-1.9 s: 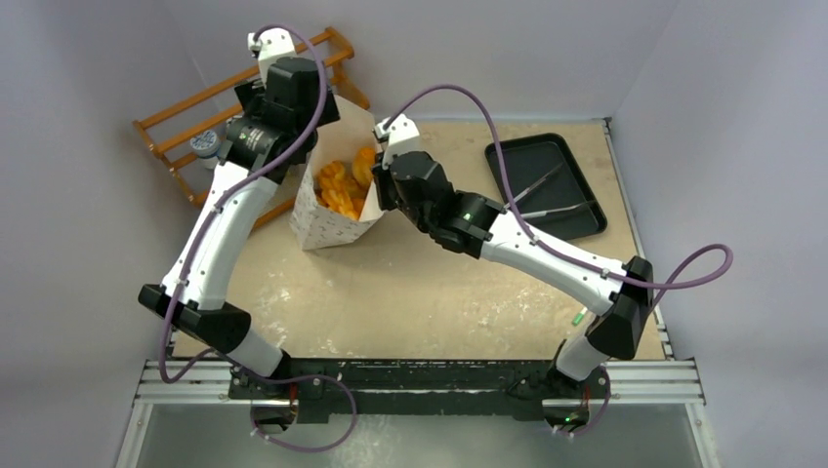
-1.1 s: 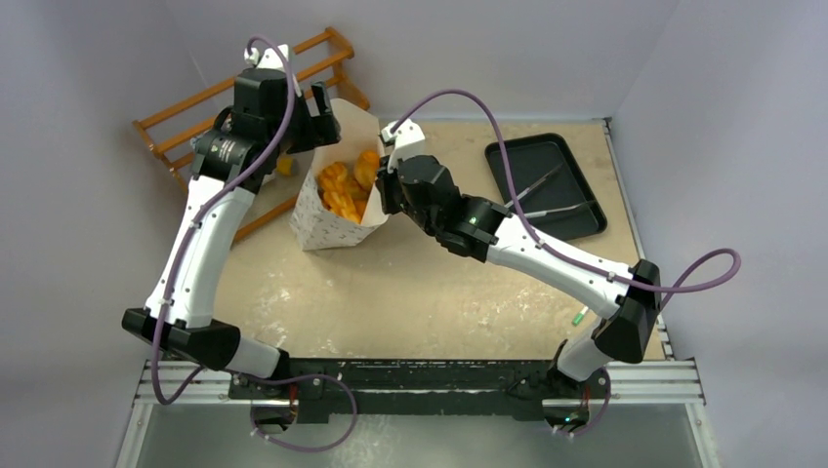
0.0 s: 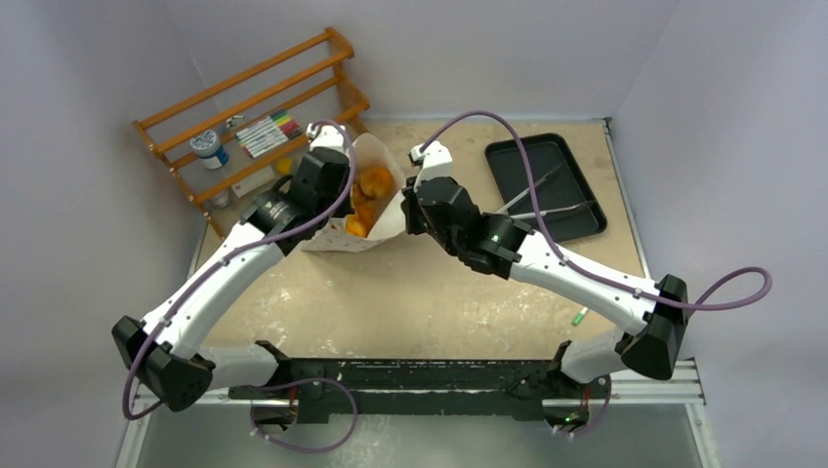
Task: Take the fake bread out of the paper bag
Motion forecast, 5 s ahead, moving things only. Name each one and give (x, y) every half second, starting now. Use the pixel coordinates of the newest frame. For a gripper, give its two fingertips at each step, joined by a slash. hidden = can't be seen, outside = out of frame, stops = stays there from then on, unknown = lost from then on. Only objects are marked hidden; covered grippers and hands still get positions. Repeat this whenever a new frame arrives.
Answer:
white paper bag: (352, 197) (352, 202) (352, 208) (354, 216) (351, 217) (348, 213) (349, 211) stops
robot's left gripper: (342, 195)/(344, 195) (324, 185)/(325, 185) (336, 196)/(337, 196) (339, 200)/(340, 199) (335, 196)/(336, 196) (331, 189)/(332, 189) (335, 188)/(336, 188) stops
robot's right gripper: (404, 203)/(404, 202) (400, 202)/(414, 199) (419, 204)/(439, 206) (433, 211)/(460, 226) (409, 205)/(440, 219) (461, 186)/(484, 205) (500, 181)/(521, 205) (515, 190)/(534, 215) (521, 195)/(539, 220) (523, 200)/(536, 217) (521, 203)/(535, 215)

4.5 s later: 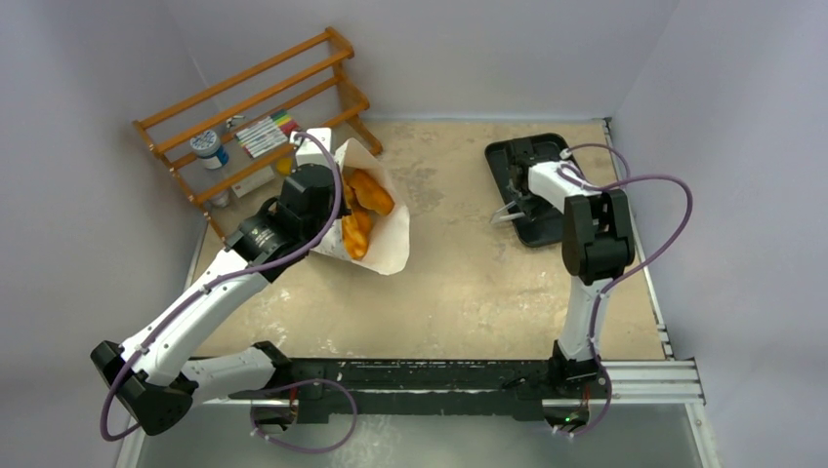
white paper bag: (353, 207) (353, 207) (352, 218) stops
fake baguette loaf: (370, 191) (370, 191) (372, 197) (376, 204) (380, 206) (379, 202) hidden (376, 195) stops
metal tongs: (541, 200) (537, 199) (518, 203) (496, 221) (480, 246) (459, 260) (447, 264) (435, 279) (426, 293) (424, 275) (411, 254)
robot's left gripper: (340, 186)/(341, 186) (341, 186)/(342, 186) (345, 196)/(347, 196) (357, 217)/(358, 217) (365, 219)/(366, 219) (361, 207)/(362, 207) (358, 206)/(359, 206) (357, 201)/(358, 201) (351, 200)/(352, 200) (344, 201)/(345, 201) (342, 202)/(343, 202)
robot's right gripper: (523, 200)/(536, 217) (520, 202)/(533, 215) (504, 200)/(520, 210) (479, 219)/(498, 228) (464, 260)/(486, 263) (436, 265)/(458, 263) (437, 272)/(459, 265) (421, 295)/(440, 284) (416, 311)/(434, 298) (416, 280)/(434, 270) (406, 262)/(423, 252)

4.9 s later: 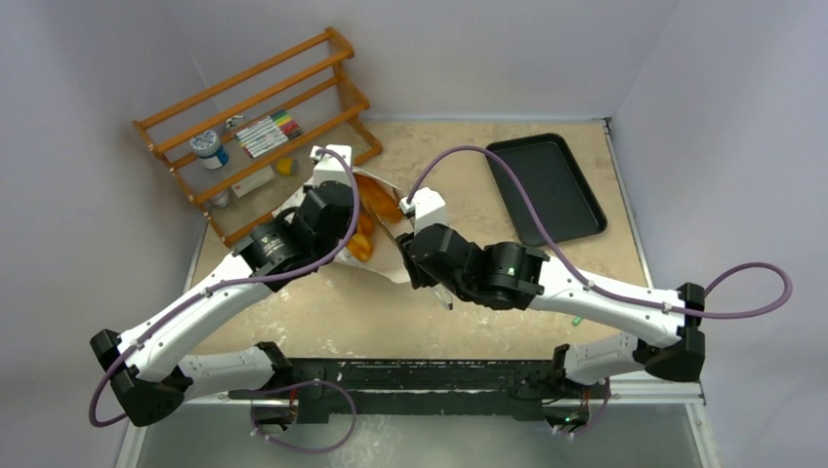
fake baguette loaf: (378, 199) (378, 199) (378, 200) (379, 200) (381, 196) (391, 199) (404, 200) (419, 192) (434, 175) (447, 158) (451, 142)
metal tongs: (411, 255) (411, 250) (410, 244) (409, 239) (412, 237) (431, 248) (450, 254) (466, 249) (480, 231) (486, 210) (470, 190)
robot's left gripper: (342, 202)/(343, 202) (342, 203)/(343, 203) (342, 202)/(343, 202) (342, 201)/(343, 201) (344, 199)/(345, 199) (361, 206)/(362, 206) (369, 209)/(370, 209) (365, 207)/(366, 207) (363, 208)/(364, 208) (361, 210)/(362, 210) (356, 207)/(357, 207)
robot's right gripper: (407, 261)/(425, 251) (408, 258)/(426, 248) (410, 257)/(427, 247) (411, 249)/(426, 238) (409, 245)/(423, 235) (426, 255)/(441, 245) (441, 267)/(456, 257) (456, 257)/(472, 249) (471, 239)/(487, 232) (476, 221)/(493, 216) (459, 201)/(478, 198)

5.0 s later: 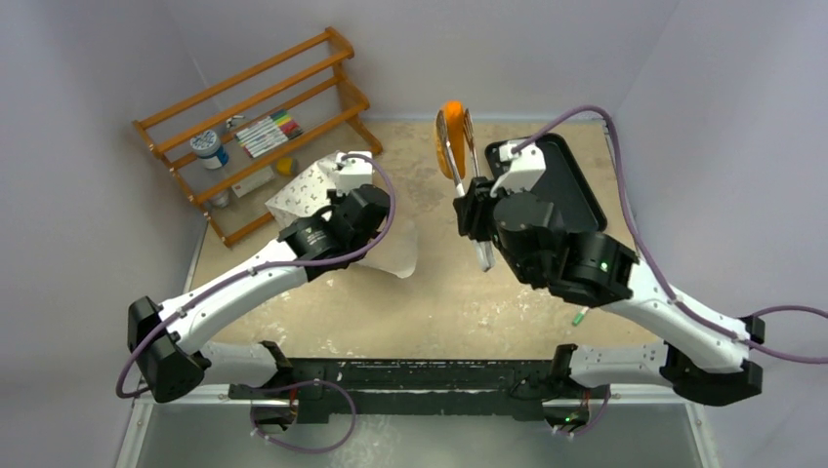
fake baguette loaf: (452, 141) (501, 121) (524, 121) (523, 135) (526, 144) (532, 150) (533, 155) stops
metal tongs: (468, 189) (502, 152) (527, 143) (536, 158) (541, 170) (545, 179) (547, 185) (552, 187) (559, 186) (565, 185) (540, 202)
robot's left gripper: (355, 207)/(357, 207) (353, 210)/(354, 210) (354, 210)/(355, 211) (358, 208)/(359, 209) (362, 205)/(363, 206) (362, 205)/(363, 205) (362, 205)/(364, 205) (363, 205)/(364, 205) (363, 205)/(364, 205) (362, 207)/(363, 207) (356, 226)/(357, 226)
robot's right gripper: (459, 196)/(477, 194) (480, 148)/(495, 151) (526, 143)/(536, 150) (522, 165)/(526, 173) (534, 172)/(538, 181) (537, 180)/(541, 189) (540, 184)/(545, 195) (541, 190)/(549, 203) (553, 183)/(562, 196) (554, 188)/(563, 199) (510, 196)/(521, 201)

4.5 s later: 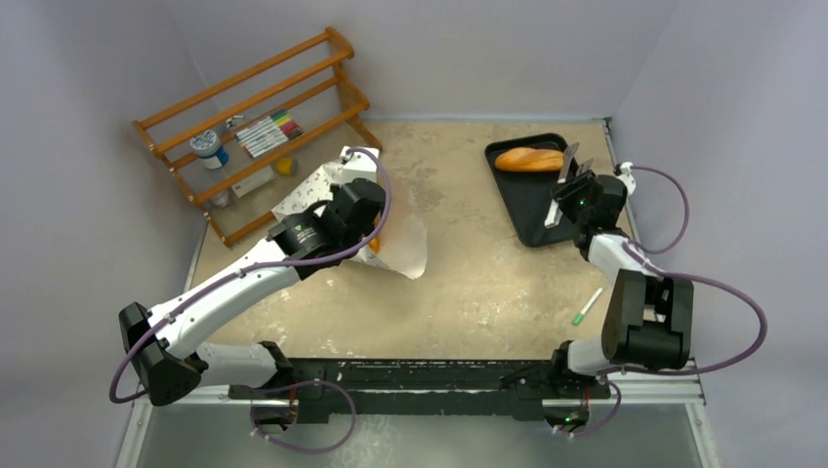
metal tongs: (565, 185) (538, 204) (511, 222) (491, 239) (485, 251) (474, 263) (460, 270) (455, 268) (450, 264) (428, 267) (409, 276)
robot's left gripper: (362, 207)/(363, 207) (356, 226)/(358, 226) (361, 225)/(362, 225) (371, 219)/(372, 219) (385, 207)/(386, 207) (392, 199)/(393, 199) (391, 196)/(392, 196) (371, 201)/(373, 201) (372, 206)/(373, 206) (360, 215)/(361, 215) (350, 231)/(351, 231)
robot's right gripper: (553, 187)/(562, 198) (506, 199)/(518, 204) (494, 227)/(505, 227) (485, 248)/(494, 244) (480, 266)/(488, 260) (474, 276)/(481, 270) (456, 283)/(463, 277) (451, 279)/(458, 273) (451, 277)/(458, 271) (423, 279)/(432, 274) (408, 287)/(417, 282)

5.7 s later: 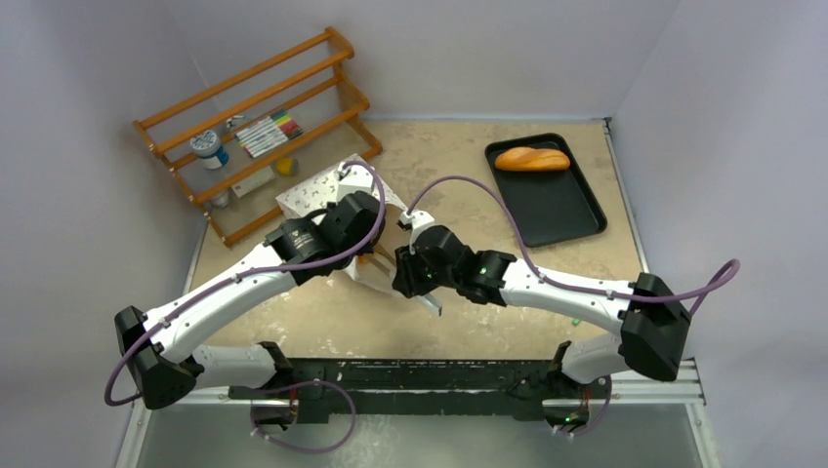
metal tongs: (395, 275) (394, 275) (392, 276) (386, 277) (392, 267) (427, 270) (410, 273) (398, 275) stops
robot's left gripper: (360, 232)/(361, 232) (360, 232)/(361, 232) (361, 230)/(362, 231) (361, 231)/(362, 231) (363, 229)/(364, 229) (377, 220)/(378, 221) (358, 214)/(359, 214) (352, 225)/(353, 225) stops
robot's right gripper: (395, 284)/(405, 279) (396, 286)/(410, 279) (388, 287)/(402, 280) (383, 287)/(396, 281) (385, 278)/(396, 273) (423, 280)/(433, 275) (410, 282)/(419, 278) (389, 283)/(399, 278) stops

